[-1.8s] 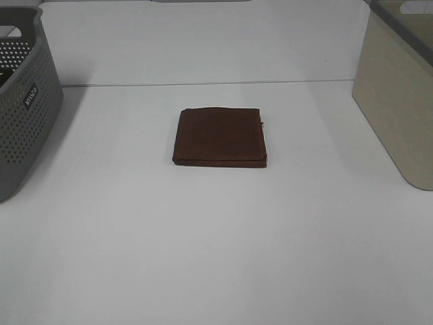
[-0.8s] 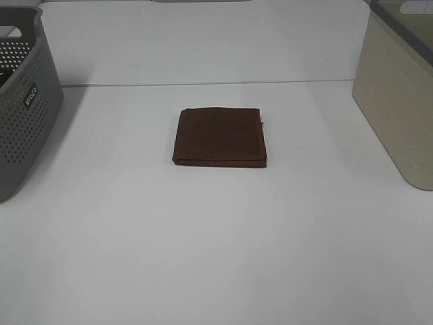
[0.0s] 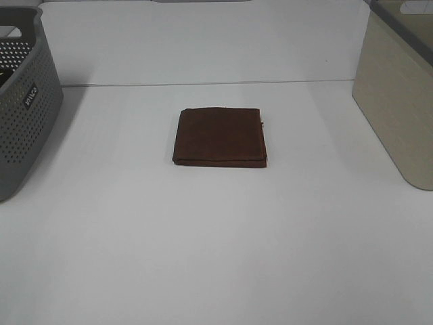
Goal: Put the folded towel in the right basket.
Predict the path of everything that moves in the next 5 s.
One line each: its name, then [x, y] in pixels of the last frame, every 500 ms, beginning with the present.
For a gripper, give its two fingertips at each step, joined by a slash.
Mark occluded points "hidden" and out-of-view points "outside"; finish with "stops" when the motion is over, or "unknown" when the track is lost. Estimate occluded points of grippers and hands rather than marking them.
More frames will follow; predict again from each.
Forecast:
folded brown towel: [221, 137] [221, 137] [221, 137] [221, 137] [221, 137] [221, 137] [221, 137] [221, 137] [221, 137] [221, 137] [225, 128]
black robot gripper: outside outside outside outside outside outside outside [302, 48]/[336, 53] [270, 94]/[301, 102] [241, 130]/[270, 140] [240, 116]/[258, 123]

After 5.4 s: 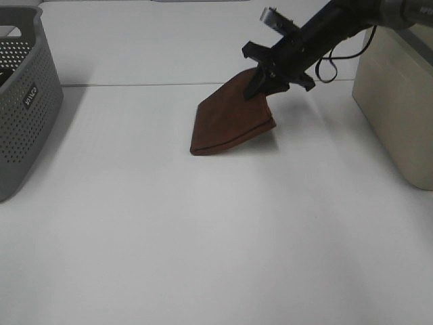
folded brown towel: [232, 115] [319, 64] [406, 14] [428, 37] hidden hidden hidden hidden hidden hidden hidden

